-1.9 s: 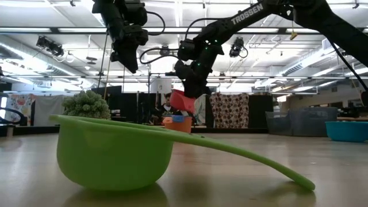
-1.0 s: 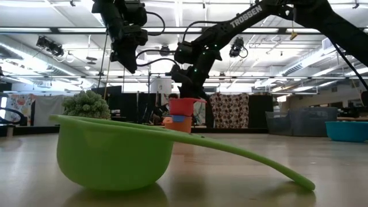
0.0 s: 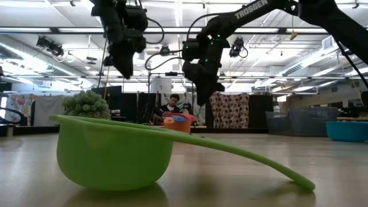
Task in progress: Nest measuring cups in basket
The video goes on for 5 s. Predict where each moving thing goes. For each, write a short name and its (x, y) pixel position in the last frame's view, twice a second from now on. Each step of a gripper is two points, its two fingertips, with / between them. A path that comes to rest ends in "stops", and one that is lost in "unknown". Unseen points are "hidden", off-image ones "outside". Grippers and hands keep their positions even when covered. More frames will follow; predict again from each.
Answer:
robot's left gripper: (128, 80)/(131, 78) (144, 106)/(147, 103) (151, 132)/(153, 131) (167, 122)/(170, 120) (160, 119)/(162, 116) (136, 97)/(139, 93) (135, 74)/(137, 70) stops
robot's right gripper: (199, 104)/(201, 106) (204, 115)/(206, 116) (201, 121)/(203, 122) (189, 117)/(191, 118) (194, 112)/(196, 114) (235, 96)/(236, 97) (248, 63)/(248, 63) (310, 55)/(311, 56) (339, 83)/(343, 86) (341, 111)/(344, 113) (343, 126)/(345, 127)

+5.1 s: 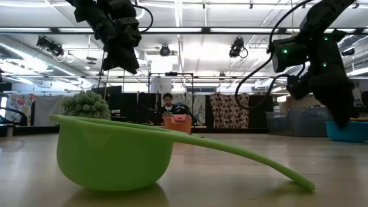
teal measuring cup: (348, 131) (319, 115) (289, 100) (229, 91) (186, 91) (183, 108) (185, 111) (185, 113) stops
robot's left gripper: (135, 74)/(138, 70) (136, 74)/(139, 70) (134, 76)/(137, 72) (133, 78)/(136, 75) (132, 79)/(135, 76) (130, 80)/(133, 78) (129, 80)/(132, 78) (126, 82)/(129, 79) stops
robot's right gripper: (343, 129)/(345, 130) (323, 133)/(323, 133) (281, 105)/(282, 105) (218, 92)/(219, 92) (176, 89)/(176, 89) (174, 109)/(174, 109) (177, 112)/(179, 113) (177, 105)/(179, 106) (178, 104)/(179, 105) (174, 103)/(174, 103) (178, 114)/(178, 114)

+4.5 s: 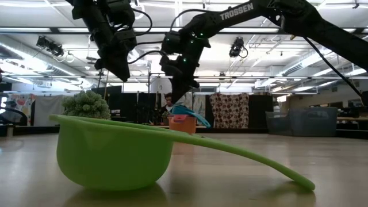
robot's left gripper: (126, 82)/(128, 80) (125, 82)/(127, 80) (133, 90)/(136, 88) (152, 119)/(155, 116) (161, 128)/(164, 125) (170, 132)/(172, 129) (177, 128)/(179, 125) (170, 126)/(172, 123) (162, 101)/(164, 97) (142, 87)/(144, 80) (44, 82)/(42, 75)
robot's right gripper: (174, 103)/(174, 103) (178, 114)/(178, 114) (193, 98)/(193, 98) (211, 112)/(211, 112) (213, 123)/(213, 123) (206, 121)/(206, 121) (196, 118)/(196, 118) (210, 103)/(210, 103) (240, 46)/(240, 46) (277, 39)/(277, 39) (284, 46)/(284, 46)

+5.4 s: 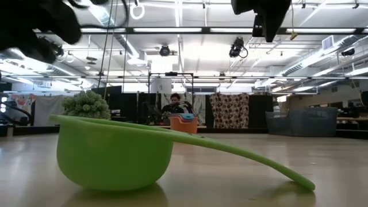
yellow measuring cup: hidden hidden hidden hidden hidden hidden (2, 86) (54, 70) (124, 67) (162, 64) (169, 68)
robot's left gripper: outside outside outside outside outside outside outside (64, 87)/(63, 86) (135, 67)/(134, 67) (167, 70)/(167, 70) (173, 72)/(173, 72)
robot's right gripper: (271, 42)/(271, 42) (271, 41)/(271, 41) (277, 40)/(276, 40) (277, 40)/(277, 40) (277, 40)/(276, 41) (277, 40)/(276, 41) (274, 42)/(274, 42) (264, 48)/(264, 48) (247, 52)/(247, 52) (226, 57)/(226, 58) (210, 47)/(212, 49)

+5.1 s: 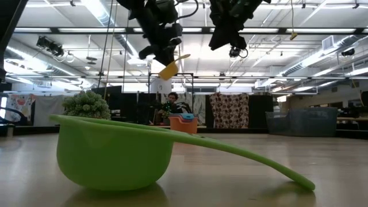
yellow measuring cup: (170, 69) (179, 69) (187, 68) (190, 67) (190, 67) (194, 64) (196, 63) (196, 60) (195, 58) (192, 54) (190, 55)
robot's left gripper: (175, 71)/(175, 71) (181, 68)/(181, 68) (196, 65)/(196, 66) (194, 67)/(194, 67) (195, 66)/(195, 67) (199, 62)/(199, 62) (201, 61)/(201, 61) (196, 61)/(195, 63) (195, 55)/(195, 58) (191, 53)/(190, 55) (185, 58)/(184, 61)
robot's right gripper: (210, 46)/(211, 49) (200, 37)/(203, 44) (200, 38)/(204, 46) (200, 45)/(203, 52) (202, 47)/(205, 54) (202, 48)/(205, 54) (207, 53)/(208, 55) (205, 53)/(206, 54) (204, 52)/(205, 53) (201, 50)/(202, 51) (200, 49)/(201, 49)

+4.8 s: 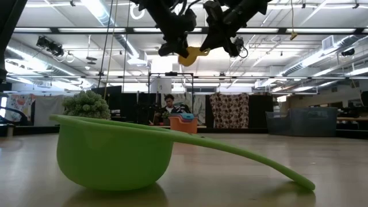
yellow measuring cup: (190, 55) (189, 55) (190, 55) (191, 54) (192, 53) (192, 53) (192, 53) (193, 53) (178, 53) (182, 65) (185, 76)
robot's left gripper: (187, 57)/(186, 60) (184, 58)/(183, 60) (185, 57)/(185, 59) (188, 55)/(188, 56) (188, 52)/(186, 57) (188, 43)/(186, 49) (181, 47)/(177, 52) (163, 31)/(162, 35) (127, 14)/(127, 16) outside outside
robot's right gripper: (201, 50)/(201, 51) (200, 48)/(200, 49) (200, 48)/(200, 48) (200, 48)/(201, 48) (200, 48)/(201, 49) (200, 47)/(200, 47) (202, 50)/(202, 51) (200, 50)/(200, 51) (181, 47)/(182, 47) (173, 44)/(173, 45) (182, 66)/(182, 67)

